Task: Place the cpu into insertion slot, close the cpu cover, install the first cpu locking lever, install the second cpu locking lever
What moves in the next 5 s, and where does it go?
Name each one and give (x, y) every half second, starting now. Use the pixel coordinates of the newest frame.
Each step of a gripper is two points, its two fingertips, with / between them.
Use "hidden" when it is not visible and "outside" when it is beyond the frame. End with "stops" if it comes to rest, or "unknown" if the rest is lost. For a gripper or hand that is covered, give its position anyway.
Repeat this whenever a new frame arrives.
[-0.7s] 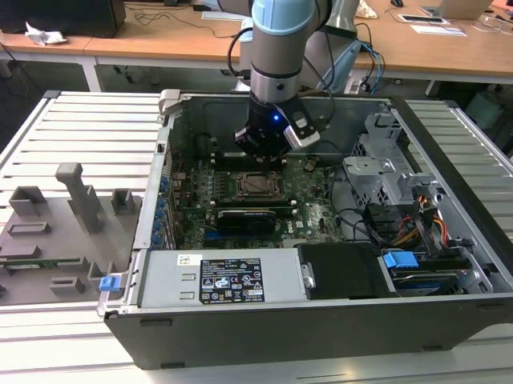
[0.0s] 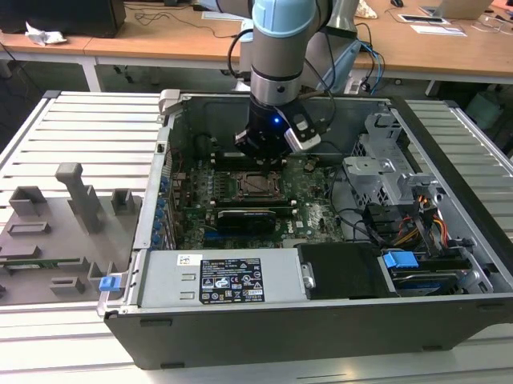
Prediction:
gripper: (265, 172)/(265, 172) (266, 174)/(265, 174) (266, 173)/(266, 173) (267, 168)/(266, 168) (267, 172)/(267, 172) (268, 176)/(268, 176) (269, 179)/(268, 179) (269, 181)/(269, 181) (267, 191)/(267, 191) (256, 191)/(256, 191) (253, 193)/(252, 193)

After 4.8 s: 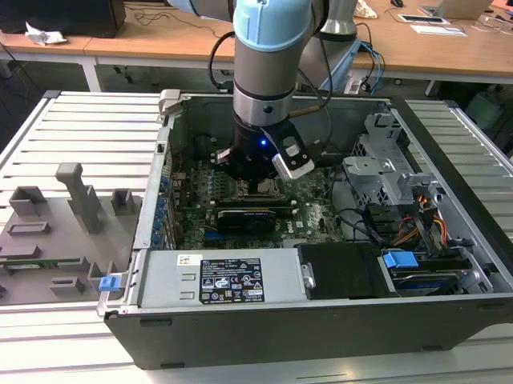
gripper: (253, 192)/(253, 192) (250, 195)/(250, 195) (243, 195)/(243, 195) (241, 195)/(241, 195) (240, 197)/(240, 197) (238, 197)/(238, 197) stops

